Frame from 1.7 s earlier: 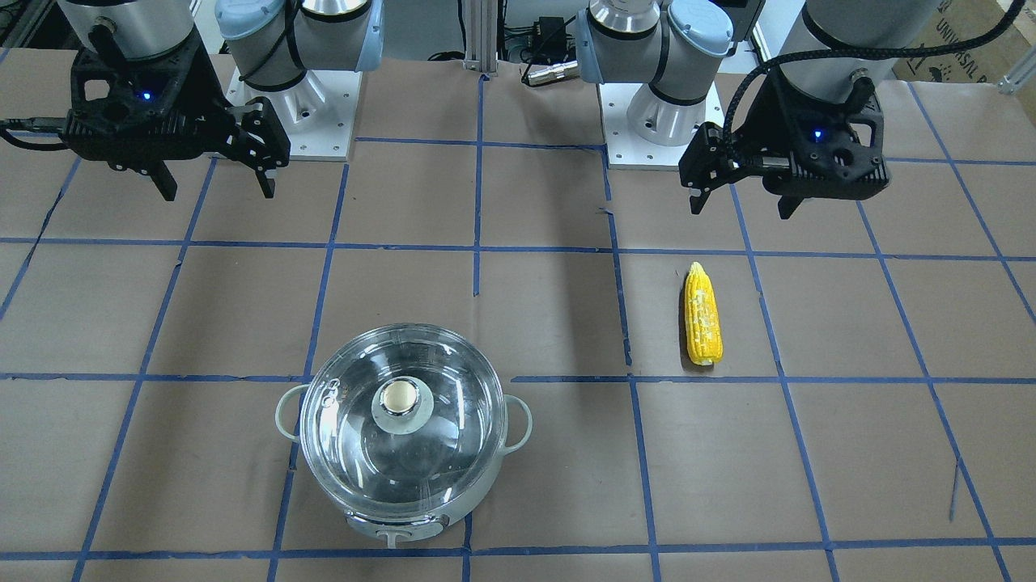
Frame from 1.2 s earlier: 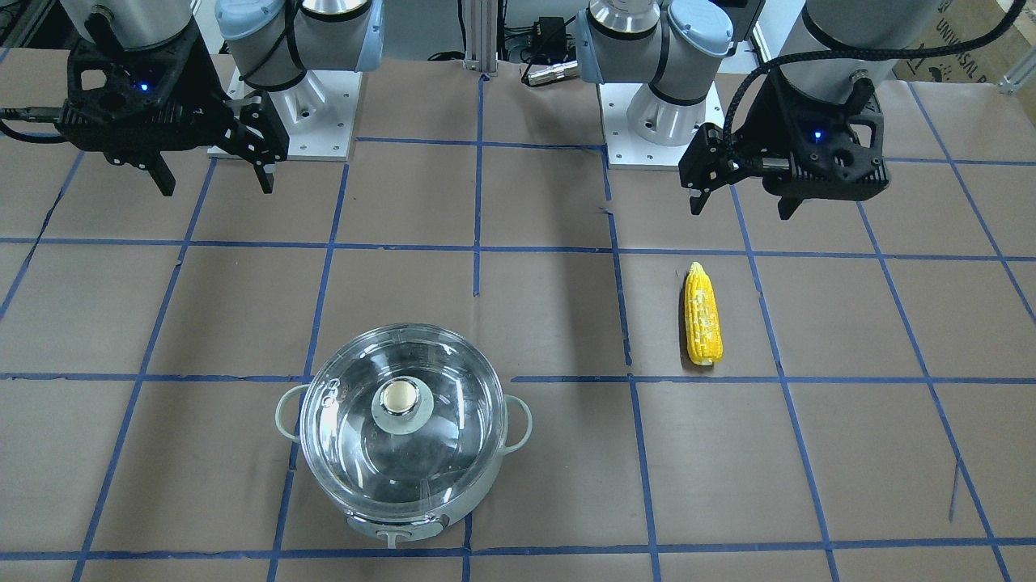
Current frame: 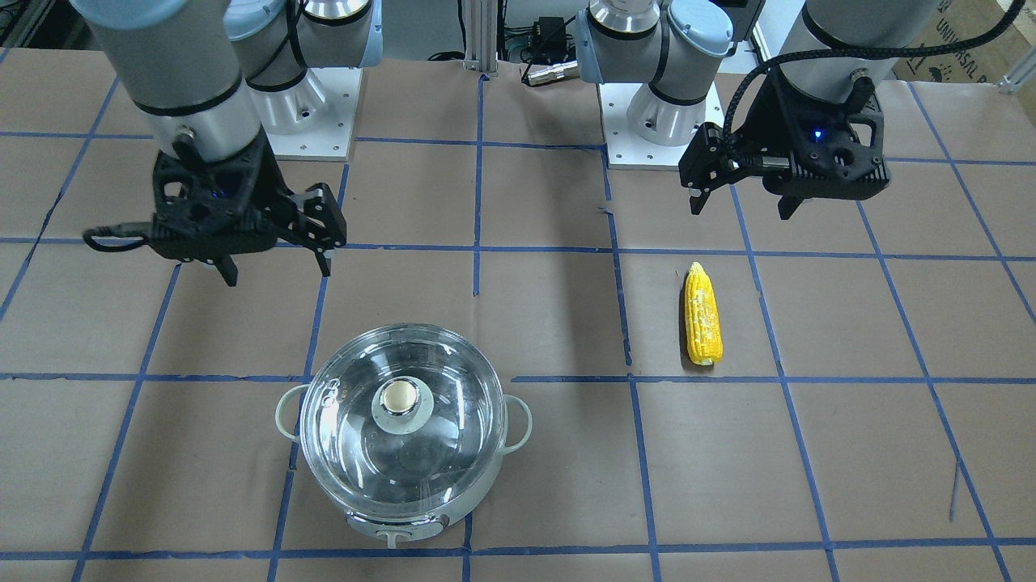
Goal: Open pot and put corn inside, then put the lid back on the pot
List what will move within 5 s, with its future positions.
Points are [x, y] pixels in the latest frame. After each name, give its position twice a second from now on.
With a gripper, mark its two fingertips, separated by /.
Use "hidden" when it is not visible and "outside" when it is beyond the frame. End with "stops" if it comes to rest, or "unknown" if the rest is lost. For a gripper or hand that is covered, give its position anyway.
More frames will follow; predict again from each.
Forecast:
glass pot lid with knob: [401, 414] [401, 414] [401, 414] [401, 414] [401, 414] [401, 414] [382, 408] [276, 380] [171, 351] [96, 330] [97, 331]
robot's left gripper: [778, 213]/[697, 209] [778, 213]/[697, 209] [778, 213]/[697, 209] [777, 213]/[697, 209] [777, 213]/[697, 209] [778, 213]/[697, 209] [778, 213]/[697, 209] [773, 215]/[693, 210] [731, 256]/[661, 250] [738, 292]/[678, 280] [731, 322]/[677, 310]
robot's right gripper: [326, 272]/[240, 280] [416, 336]/[339, 346] [442, 385]/[368, 397] [444, 393]/[375, 406] [437, 394]/[374, 407] [425, 398]/[385, 406] [411, 394]/[369, 403] [275, 364]/[222, 372] [131, 315]/[74, 317] [110, 311]/[53, 312] [113, 315]/[57, 316]

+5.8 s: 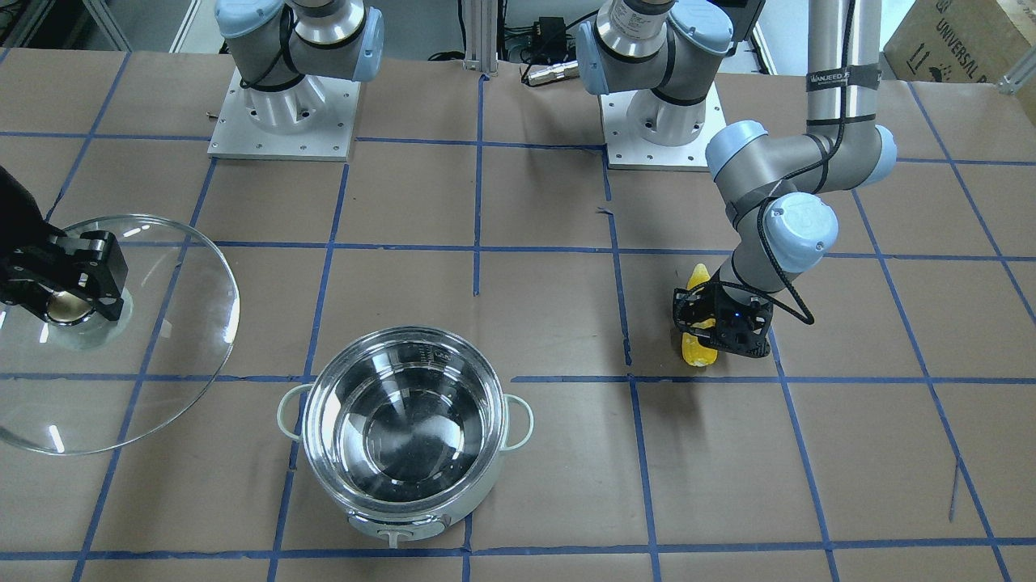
glass pot lid with knob: [99, 333] [99, 333] [100, 333] [100, 334] [100, 336] [101, 337] [103, 338] [164, 352] [264, 375] [342, 393] [365, 398]
yellow corn cob: [699, 315] [656, 326] [613, 336] [551, 358] [460, 399] [415, 420] [396, 431] stops
robot's left gripper: [716, 333]/[682, 326] [720, 332]/[704, 330] [670, 341]/[653, 340] [550, 366]/[531, 362] [463, 411]/[444, 407] [449, 433]/[429, 429] [483, 447]/[409, 432] [596, 419]/[515, 406] [742, 305]/[661, 291] [775, 201]/[694, 194] [772, 203]/[693, 196]
robot's right gripper: [117, 313]/[61, 315] [118, 313]/[61, 314] [118, 312]/[62, 314] [118, 313]/[62, 314] [118, 314]/[61, 316] [120, 313]/[64, 315] [121, 316]/[65, 318] [172, 319]/[117, 320] [305, 352]/[254, 352] [375, 378]/[329, 378] [401, 385]/[359, 386]

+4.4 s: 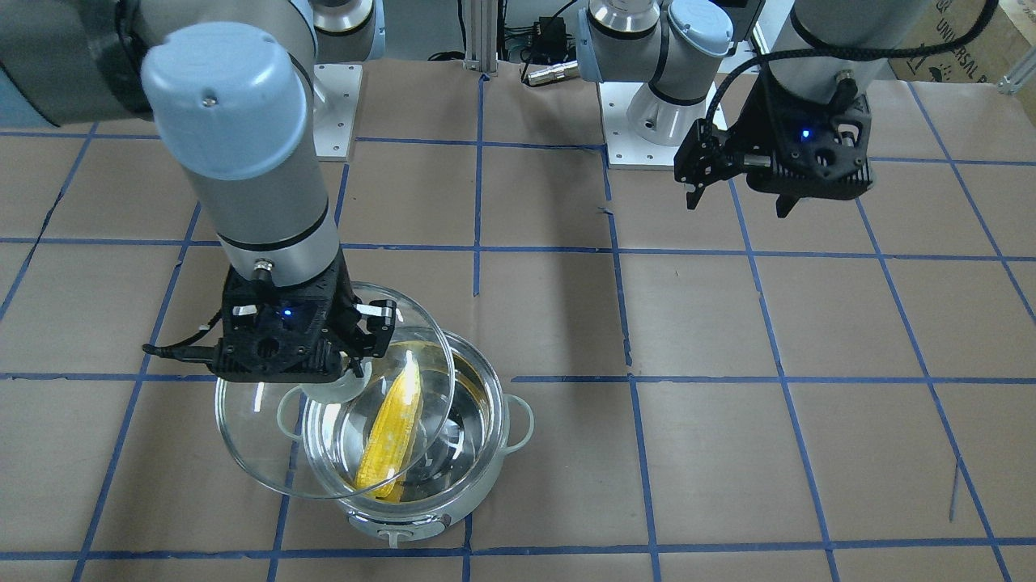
glass pot lid with knob: [335, 391] [358, 397] [382, 402] [403, 408] stops
robot's right gripper: [358, 369]/[310, 369] [398, 386]/[355, 386] [416, 386]/[375, 388] [424, 390]/[383, 392] [425, 392]/[385, 394] [425, 397]/[384, 400] [426, 398]/[385, 400] [427, 401]/[385, 403] [440, 394]/[364, 399] [384, 376]/[298, 380] [271, 284]/[177, 287]

